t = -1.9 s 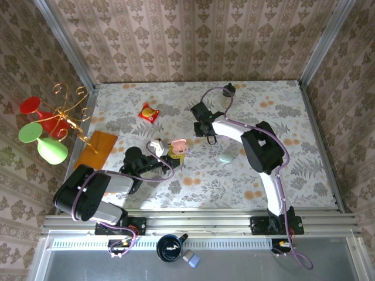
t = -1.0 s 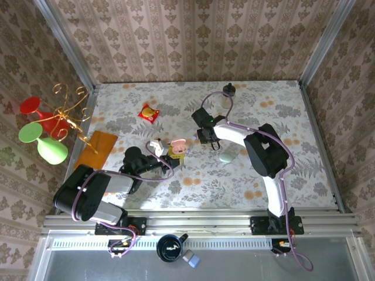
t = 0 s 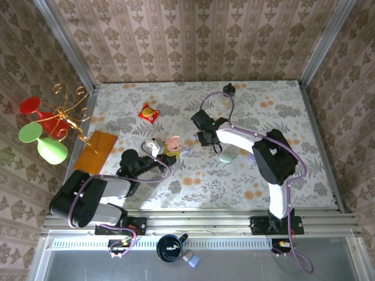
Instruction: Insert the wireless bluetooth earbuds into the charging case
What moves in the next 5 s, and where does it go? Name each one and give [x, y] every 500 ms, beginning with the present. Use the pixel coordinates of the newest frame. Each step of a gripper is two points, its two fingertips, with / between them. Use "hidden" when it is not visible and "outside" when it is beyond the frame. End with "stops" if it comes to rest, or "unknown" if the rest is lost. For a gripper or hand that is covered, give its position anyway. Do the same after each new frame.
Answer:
pink charging case: [173, 143] [169, 142] [169, 143] [169, 143] [166, 141] [160, 139] [158, 138] [157, 138] [154, 138] [150, 137] [156, 139]
robot's left gripper: [175, 145]/[179, 151] [171, 144]/[175, 149] [170, 145]/[175, 150] [171, 145]/[175, 150] [171, 145]/[175, 150] [161, 140]/[166, 145] [160, 140]/[165, 145] [158, 141]/[164, 145] [151, 139]/[157, 142] stops
robot's right gripper: [206, 140]/[214, 137] [205, 138]/[211, 135] [207, 139]/[212, 137] [209, 139]/[212, 138] [206, 144]/[209, 143] [200, 154]/[206, 150] [202, 155]/[209, 151] [202, 158]/[209, 153] [202, 154]/[207, 150] stops

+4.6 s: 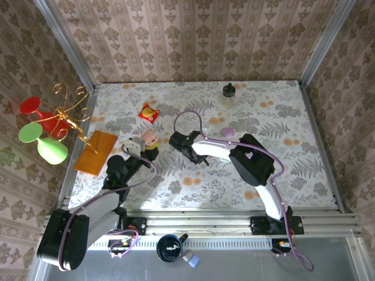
pink charging case: [149, 137] [158, 139] [167, 142] [177, 144] [184, 144] [184, 144] [183, 143] [183, 144] [184, 145] [184, 144] [184, 137]
robot's left gripper: [151, 139]/[157, 142] [151, 139]/[157, 142] [160, 144]/[165, 148] [177, 145]/[182, 151] [186, 144]/[190, 151] [185, 143]/[190, 149] [184, 143]/[189, 149] [184, 142]/[188, 148] [186, 145]/[190, 152] [184, 143]/[189, 149] [187, 135]/[191, 141]
robot's right gripper: [203, 155]/[208, 151] [205, 154]/[207, 152] [207, 149]/[210, 148] [196, 144]/[198, 143] [184, 145]/[185, 144] [182, 146]/[184, 145] [180, 146]/[185, 145] [182, 140]/[189, 138] [179, 136]/[184, 134] [190, 140]/[198, 138] [187, 136]/[192, 140]

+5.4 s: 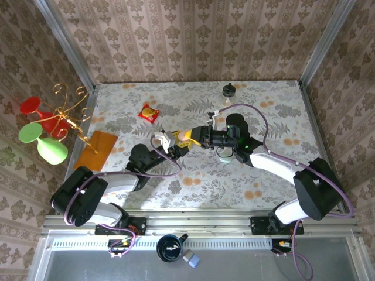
pink charging case: [184, 136] [188, 137] [204, 141] [204, 141] hidden hidden hidden hidden hidden [207, 141] [207, 141]
mint green charging case: [226, 157] [226, 157] [226, 157] [226, 157] [226, 157] [225, 157] [230, 166] [235, 175] [236, 176] stops
robot's left gripper: [187, 134]/[191, 140] [181, 133]/[192, 147] [177, 141]/[190, 158] [176, 143]/[189, 160] [184, 140]/[195, 157] [217, 142]/[216, 162] [225, 156]/[221, 169] [225, 157]/[222, 169] [215, 158]/[217, 174] [227, 160]/[233, 178] [232, 171]/[237, 185]
robot's right gripper: [186, 136]/[188, 138] [191, 135]/[193, 137] [206, 138]/[210, 141] [203, 138]/[209, 141] [215, 130]/[226, 134] [238, 136]/[249, 142] [245, 139]/[256, 145] [245, 141]/[256, 148] [238, 160]/[252, 165] [252, 155]/[265, 163] [252, 153]/[265, 161]

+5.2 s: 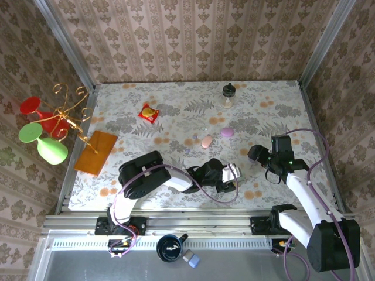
mint green charging case: [237, 177] [232, 177] [221, 165] [209, 153] [208, 146] [208, 140] [209, 134] [208, 131] [207, 132] stops
robot's left gripper: [234, 173]/[237, 183] [230, 172]/[232, 179] [211, 151]/[214, 159] [205, 149]/[207, 156] [206, 149]/[209, 156] [204, 145]/[209, 158] [199, 133]/[207, 149] [206, 132]/[210, 144] stops
robot's right gripper: [252, 152]/[265, 160] [248, 150]/[260, 158] [226, 146]/[233, 151] [213, 147]/[218, 152] [209, 149]/[212, 151] [211, 147]/[212, 148] [215, 133]/[215, 135] [213, 131]/[212, 133] [212, 132]/[211, 135] stops

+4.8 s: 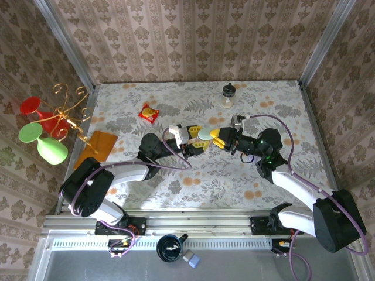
mint green charging case: [206, 134] [206, 134] [206, 136] [204, 144] [202, 146] [199, 147] [199, 148] [187, 142] [175, 136] stops
robot's left gripper: [206, 131]/[209, 142] [207, 132]/[209, 141] [207, 135]/[209, 142] [203, 144]/[205, 151] [201, 148]/[203, 154] [199, 148]/[201, 155] [200, 150]/[202, 156] [185, 142]/[188, 149] [173, 136]/[177, 142] [175, 138]/[178, 144] [176, 139]/[180, 145]
robot's right gripper: [211, 133]/[210, 136] [211, 134]/[210, 136] [211, 134]/[211, 139] [213, 141]/[223, 135] [201, 154]/[211, 140] [201, 147]/[213, 133] [202, 144]/[215, 131] [216, 134]/[229, 130] [199, 132]/[212, 132] [197, 127]/[209, 127] [194, 129]/[206, 129]

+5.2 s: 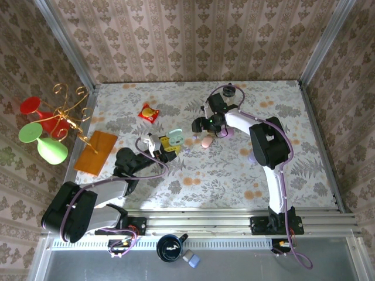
mint green charging case: [175, 137] [176, 138] [177, 138] [178, 139] [179, 139] [179, 139] [179, 139] [185, 138] [190, 138] [193, 137] [194, 137]
robot's left gripper: [176, 140]/[180, 145] [177, 141]/[180, 146] [178, 141]/[181, 147] [178, 141]/[182, 147] [179, 142]/[182, 147] [179, 141]/[182, 147] [179, 141]/[182, 147] [182, 142]/[186, 148] [189, 140]/[193, 145] [193, 139]/[196, 144] [194, 138]/[198, 144]
robot's right gripper: [194, 130]/[206, 130] [193, 134]/[204, 135] [198, 122]/[207, 124] [196, 126]/[203, 128] [198, 128]/[201, 129] [198, 129]/[201, 130] [203, 131]/[206, 132] [214, 134]/[218, 134] [216, 142]/[219, 142] [215, 143]/[218, 144] [220, 146]/[223, 146]

